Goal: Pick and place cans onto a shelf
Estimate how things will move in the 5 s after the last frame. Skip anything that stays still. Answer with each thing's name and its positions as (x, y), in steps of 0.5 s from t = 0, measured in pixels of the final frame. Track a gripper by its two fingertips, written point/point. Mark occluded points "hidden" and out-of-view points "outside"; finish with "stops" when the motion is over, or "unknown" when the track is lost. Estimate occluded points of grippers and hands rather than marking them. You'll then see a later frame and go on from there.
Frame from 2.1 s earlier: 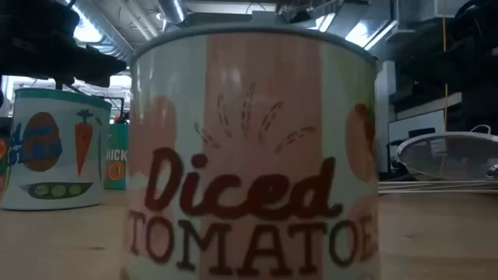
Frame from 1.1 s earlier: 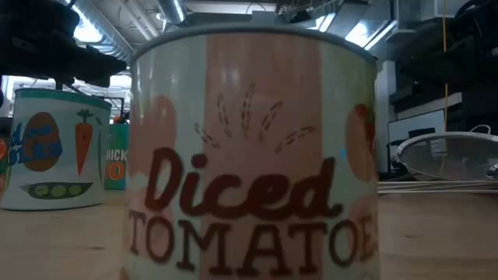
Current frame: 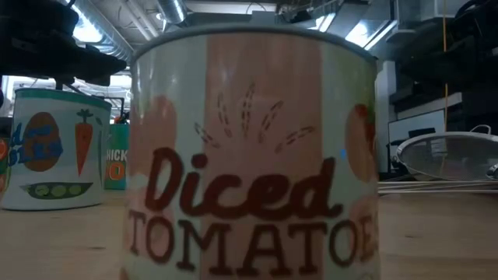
left gripper: (127, 65)/(121, 68) (128, 29)/(134, 39) (131, 18)/(139, 30) (141, 7)/(149, 21) (177, 1)/(178, 12) (213, 2)/(196, 10) (230, 9)/(204, 19) (195, 51)/(170, 54) (175, 109)/(144, 109) (179, 117)/(145, 117) (175, 115)/(140, 113)

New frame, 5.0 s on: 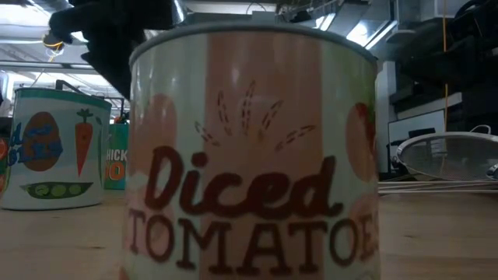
teal chicken soup can: (127, 156) (127, 156) (127, 156) (127, 156) (131, 148) (142, 109) hidden hidden hidden hidden hidden
left gripper: (175, 115)/(140, 113) (169, 131)/(131, 129) (162, 143)/(123, 138) (158, 147)/(123, 141) (157, 138)/(129, 133) (165, 95)/(136, 98) (193, 62)/(167, 62) (209, 65)/(184, 65) (232, 76)/(208, 76) (243, 87)/(220, 87) (248, 96)/(225, 96)
right gripper: (391, 54)/(397, 60) (391, 54)/(397, 60) (395, 58)/(399, 63) (399, 63)/(403, 69) stops

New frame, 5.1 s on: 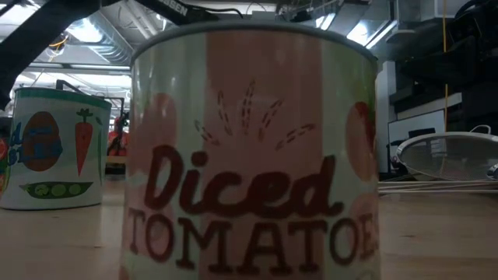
left gripper: (249, 97)/(226, 97) (249, 97)/(226, 97) (253, 97)/(222, 97) (251, 91)/(219, 91) (250, 84)/(215, 84) (242, 61)/(208, 61) outside outside outside outside outside

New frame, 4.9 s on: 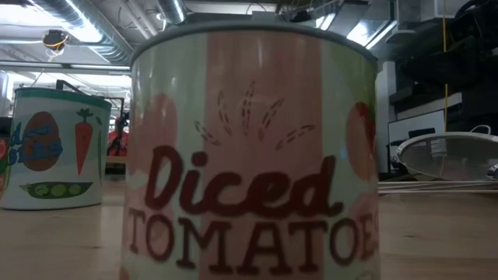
left gripper: outside outside outside outside outside outside outside (214, 0)/(115, 14) (234, 37)/(168, 41) (233, 62)/(187, 62) (221, 75)/(184, 75)

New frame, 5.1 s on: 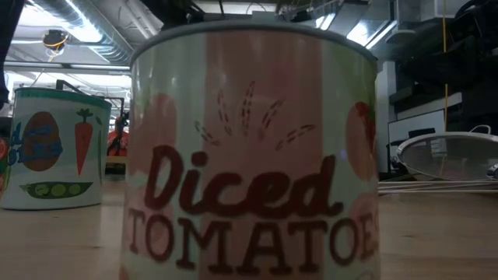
left gripper: (218, 78)/(183, 78) (218, 79)/(183, 79) (218, 79)/(183, 79) (218, 79)/(183, 79) (218, 79)/(183, 79) (220, 79)/(185, 79) (223, 78)/(188, 78) (228, 78)/(193, 78) (234, 78)/(199, 78) (244, 73)/(212, 73) (253, 77)/(223, 77)

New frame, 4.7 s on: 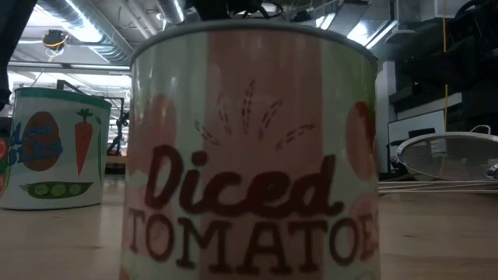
left gripper: (249, 72)/(218, 72) (256, 80)/(226, 80) (261, 86)/(231, 86) (262, 86)/(230, 86) (265, 82)/(227, 82) (262, 65)/(220, 65) (230, 35)/(193, 35) outside outside (38, 69)/(9, 63) (33, 101)/(4, 98)

